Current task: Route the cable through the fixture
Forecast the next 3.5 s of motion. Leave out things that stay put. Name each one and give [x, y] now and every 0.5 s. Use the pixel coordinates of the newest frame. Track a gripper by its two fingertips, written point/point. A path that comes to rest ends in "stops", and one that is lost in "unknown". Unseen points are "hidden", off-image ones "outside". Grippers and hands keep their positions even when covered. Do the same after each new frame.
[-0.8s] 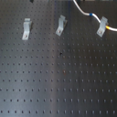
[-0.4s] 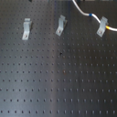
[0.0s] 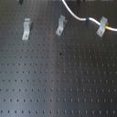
white cable with tape marks: [87, 19] [83, 21] [81, 22] [80, 22] [80, 22] [80, 22] [80, 23] [80, 23]
robot gripper: outside [61, 7]/[61, 5] [60, 9]/[61, 7] [58, 12]/[59, 10] [58, 14]/[59, 12] [57, 15]/[59, 13] stops

